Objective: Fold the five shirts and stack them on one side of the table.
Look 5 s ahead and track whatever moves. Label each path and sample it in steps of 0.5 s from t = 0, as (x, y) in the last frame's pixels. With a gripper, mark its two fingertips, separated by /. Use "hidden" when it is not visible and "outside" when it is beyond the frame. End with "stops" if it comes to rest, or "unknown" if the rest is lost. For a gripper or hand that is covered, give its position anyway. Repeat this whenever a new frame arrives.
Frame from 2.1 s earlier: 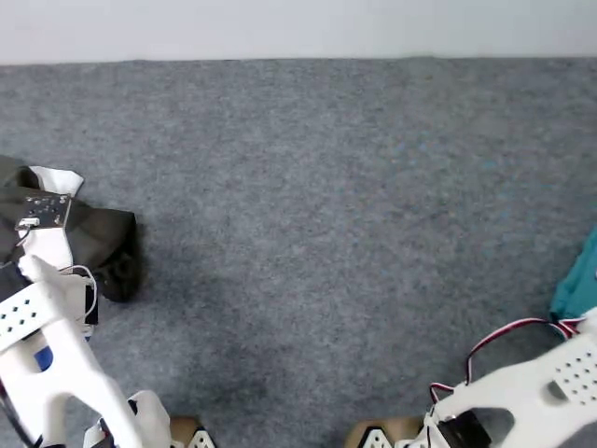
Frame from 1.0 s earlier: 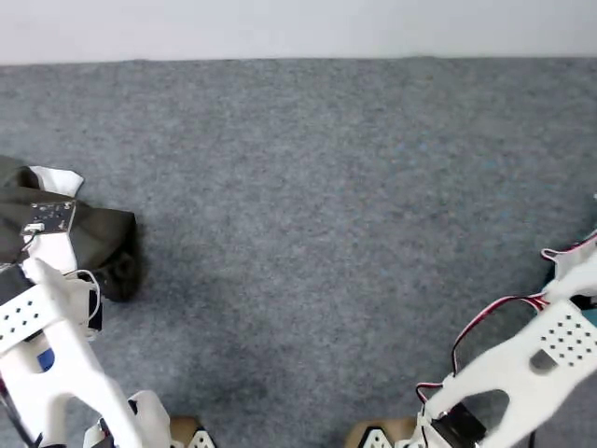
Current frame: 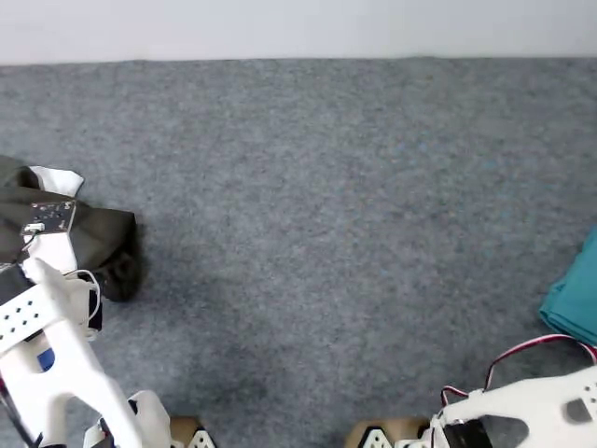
dark olive printed T-shirt: (67, 233) (67, 233) (67, 233) (67, 233) (67, 233) (67, 233) (68, 234) (85, 236) (165, 241) (245, 245) (257, 247)
left gripper: (76, 312)/(88, 314) (76, 311)/(87, 313) (75, 310)/(86, 312) (86, 304)/(97, 306) (68, 284)/(82, 284) (55, 261)/(76, 259) (57, 239)/(88, 237) (73, 231)/(84, 233) (120, 237)/(131, 240) (168, 243)/(177, 247) (188, 263)/(202, 269)
right gripper: outside outside outside outside outside outside (549, 261)/(562, 261) (541, 264)/(554, 264) (531, 280)/(544, 280) (521, 296)/(534, 295) (505, 299)/(518, 297)

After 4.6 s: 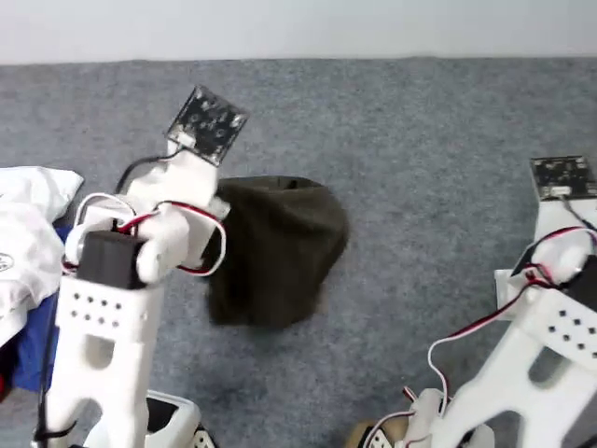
dark olive printed T-shirt: (261, 246) (256, 247) (250, 248) (248, 248) (253, 246) (251, 245) (248, 246) stops
left gripper: (177, 245)/(187, 248) (191, 268)/(206, 275) (205, 291)/(225, 301) (229, 296)/(241, 303) (253, 246)/(261, 251) (268, 218)/(281, 224) (200, 198)/(233, 205) (147, 198)/(180, 203) (90, 228)/(121, 226) (91, 233)/(123, 234) (91, 233)/(123, 234)
right gripper: (519, 299)/(532, 298) (502, 299)/(515, 297) (484, 299)/(498, 296) (478, 299)/(491, 296) (478, 299)/(491, 296) (465, 297)/(478, 294) (399, 291)/(416, 283) (325, 258)/(345, 243) (252, 248)/(274, 230) (243, 241)/(265, 222) (256, 218)/(278, 202)

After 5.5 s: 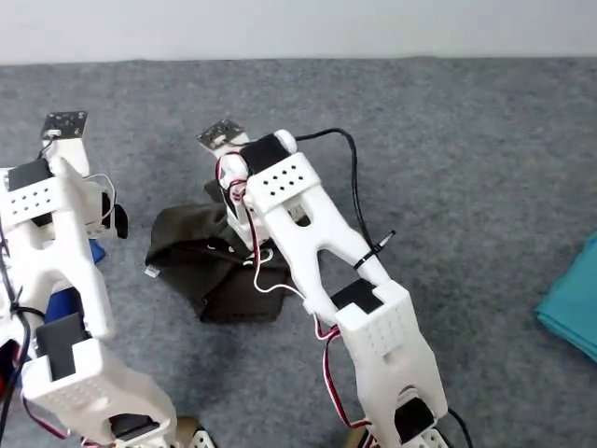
dark olive printed T-shirt: (246, 246) (248, 243) (282, 231) (310, 226) (319, 226) stops
left gripper: (91, 233)/(123, 234) (91, 233)/(123, 234) (132, 218)/(165, 222) (200, 248)/(228, 260) (246, 271)/(268, 287) (258, 280)/(277, 296) (265, 289)/(278, 302) (256, 288)/(272, 302) (252, 287)/(268, 300) (252, 281)/(265, 291) (253, 267)/(262, 273)
right gripper: (259, 230)/(268, 223) (292, 198)/(300, 194) (392, 165)/(400, 163) (472, 162)/(480, 162) (500, 164)/(508, 164) (500, 164)/(508, 164) (500, 164)/(508, 164) (500, 164)/(508, 164) (492, 163)/(500, 163) stops

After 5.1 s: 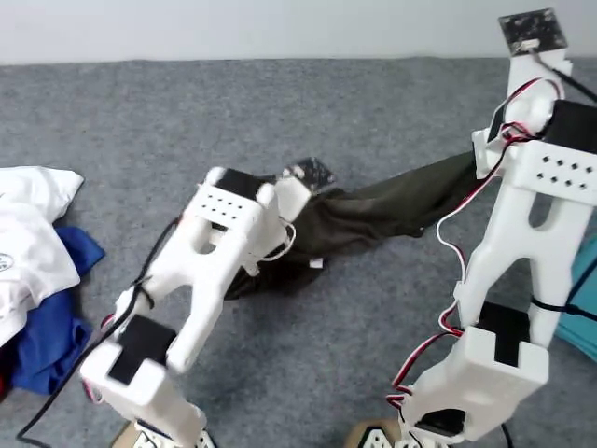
left gripper: (254, 264)/(261, 270) (229, 248)/(239, 255) (231, 267)/(252, 282) (244, 282)/(263, 297) (244, 283)/(262, 296) (250, 283)/(262, 293) (251, 270)/(259, 277) (249, 273)/(263, 282) (247, 267)/(262, 278) (238, 261)/(250, 270) (240, 256)/(249, 262)

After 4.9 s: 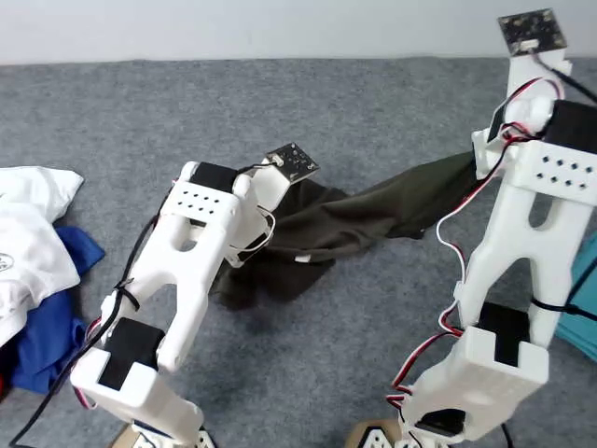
dark olive printed T-shirt: (313, 224) (313, 225) (313, 227) (314, 227) (315, 229) (314, 229) (313, 230) (313, 230) (312, 228) (331, 224) (450, 245)
left gripper: (240, 256)/(248, 261) (240, 254)/(254, 262) (240, 244)/(259, 256) (241, 250)/(256, 260) (249, 258)/(263, 268) (244, 262)/(258, 271) (240, 266)/(253, 274) (242, 267)/(250, 271) (237, 246)/(244, 251) (191, 171)/(201, 174) (62, 112)/(76, 106)
right gripper: (489, 162)/(497, 162) (489, 162)/(497, 162) (489, 162)/(497, 162) (488, 163)/(497, 163) (486, 165)/(494, 165) (486, 165)/(494, 165) (486, 165)/(494, 165) (486, 165)/(494, 165) (488, 161)/(497, 161) (515, 138)/(524, 138) (588, 118)/(595, 116)

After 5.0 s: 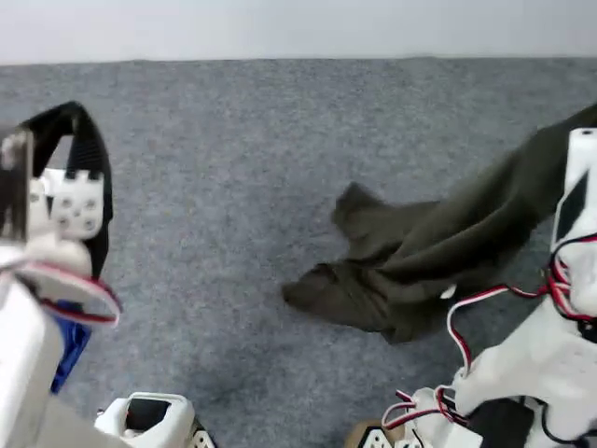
dark olive printed T-shirt: (450, 245) (438, 261) (437, 269) (438, 276) (438, 276) (438, 275) (438, 274) (435, 268) (413, 256) (380, 248) (378, 250)
left gripper: (62, 112)/(76, 106) (241, 224)/(258, 233) (289, 265)/(308, 284) (328, 286)/(343, 305) (364, 289)/(376, 310) (394, 292)/(404, 312) (406, 295)/(412, 306) (388, 257)/(393, 264) (309, 188)/(317, 193) (232, 196)/(240, 199) (231, 199)/(239, 203)
right gripper: (588, 118)/(595, 116) (560, 136)/(570, 133) (580, 187)/(590, 187) outside outside outside outside outside outside (531, 200)/(559, 196) (463, 194)/(491, 188)

